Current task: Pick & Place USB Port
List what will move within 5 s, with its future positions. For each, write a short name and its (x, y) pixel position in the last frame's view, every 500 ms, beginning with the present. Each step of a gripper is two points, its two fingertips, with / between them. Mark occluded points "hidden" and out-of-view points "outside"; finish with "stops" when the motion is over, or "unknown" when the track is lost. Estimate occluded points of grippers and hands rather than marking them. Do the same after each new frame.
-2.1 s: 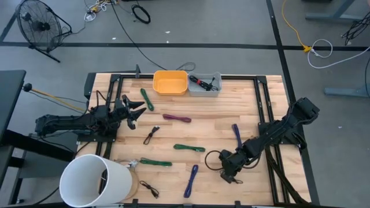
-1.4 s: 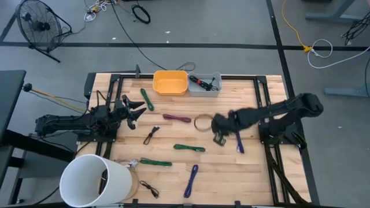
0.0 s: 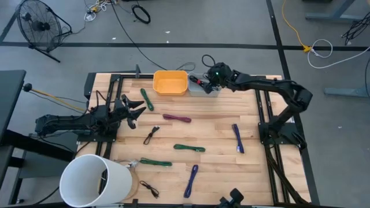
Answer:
blue USB cable: (238, 139) (238, 139) (238, 139) (238, 139) (238, 139) (238, 139) (238, 139) (236, 137) (222, 126) (202, 115) (195, 117)
robot's right gripper: (209, 77)/(209, 77) (206, 81)/(209, 79) (209, 88)/(213, 85) (228, 120)/(232, 116) (234, 135)/(238, 130) (237, 139)/(241, 135) (238, 141)/(241, 137) (239, 140)/(240, 138) (217, 127)/(217, 127) (200, 115)/(200, 115) (194, 118)/(194, 118)

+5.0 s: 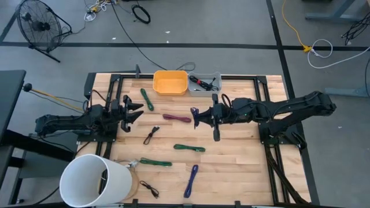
blue USB cable: (195, 117) (195, 117) (195, 117) (195, 117) (195, 118) (195, 118) (196, 118) (192, 112) (182, 98) (169, 82) (164, 77)
robot's left gripper: (144, 105)/(144, 112) (151, 106)/(150, 113) (179, 114)/(178, 122) (193, 114)/(192, 123) (194, 108)/(194, 117) (194, 108)/(194, 116) (200, 110)/(200, 114) (199, 109)/(199, 110) (186, 94)/(186, 95) (170, 78)/(171, 79) (171, 72)/(171, 72)

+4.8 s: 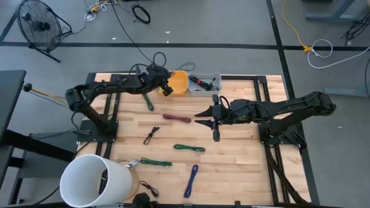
blue USB cable: (164, 77) hidden (171, 83) stops
maroon USB cable: (177, 118) (177, 118) (177, 118) (177, 118) (177, 118) (177, 118) (176, 119) (176, 119) (173, 110) (171, 86) (169, 74)
robot's left gripper: (168, 76)/(168, 76) (175, 70)/(175, 71) (173, 71)/(174, 75) (172, 71)/(174, 75) (176, 105)/(176, 109) (175, 114)/(174, 120) (177, 116)/(176, 120) (178, 118)/(178, 121) (173, 112)/(173, 113) (171, 83)/(171, 84) (170, 73)/(170, 73)

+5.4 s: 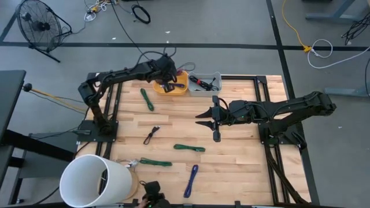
maroon USB cable: (171, 77) (171, 84) stops
green USB cable: (147, 99) (147, 99) (147, 99) (147, 99) (147, 99) (147, 99) (148, 99) (148, 99) (148, 95) (154, 81) (162, 73)
robot's left gripper: (171, 76)/(171, 77) (169, 73)/(171, 77) (161, 82)/(162, 86) (145, 86)/(149, 89) (150, 95)/(154, 96) (149, 101)/(153, 101) (147, 102)/(151, 101) (148, 103)/(152, 103) (151, 99)/(152, 99) (154, 83)/(155, 83) (161, 78)/(162, 78)

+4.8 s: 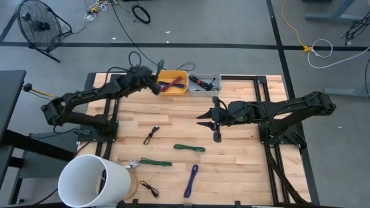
green USB cable: (158, 72) (167, 76) (170, 79) (170, 81) stops
black USB cable: (151, 135) (151, 135) (151, 135) (151, 135) (151, 135) (151, 135) (151, 135) (151, 135) hidden hidden (186, 121)
robot's left gripper: (158, 77)/(159, 77) (167, 79)/(168, 79) (169, 78)/(169, 78) (167, 77)/(169, 81) (168, 78)/(171, 83) (157, 105)/(160, 109) (147, 124)/(151, 128) (147, 134)/(151, 138) (149, 137)/(151, 140) (167, 131)/(167, 131) (184, 124)/(184, 124)

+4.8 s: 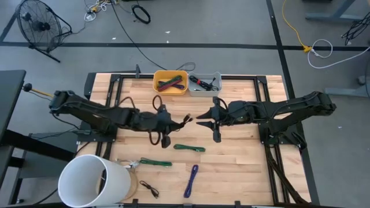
black USB cable: (183, 123) (189, 118) (193, 117) (194, 118) (197, 115) (206, 97) (208, 87) (209, 79) (206, 82) stops
robot's left gripper: (182, 126)/(182, 126) (188, 122)/(188, 122) (195, 122)/(195, 123) (197, 123)/(197, 124) (195, 119)/(195, 122) stops
robot's right gripper: (197, 123)/(197, 118) (194, 121)/(194, 116) (194, 121)/(194, 116) (194, 120)/(194, 118) (196, 114)/(196, 114) (206, 101)/(206, 101) (204, 74)/(204, 74) (207, 76)/(207, 76) (208, 79)/(210, 75) (202, 84)/(205, 78) (206, 132)/(205, 125)

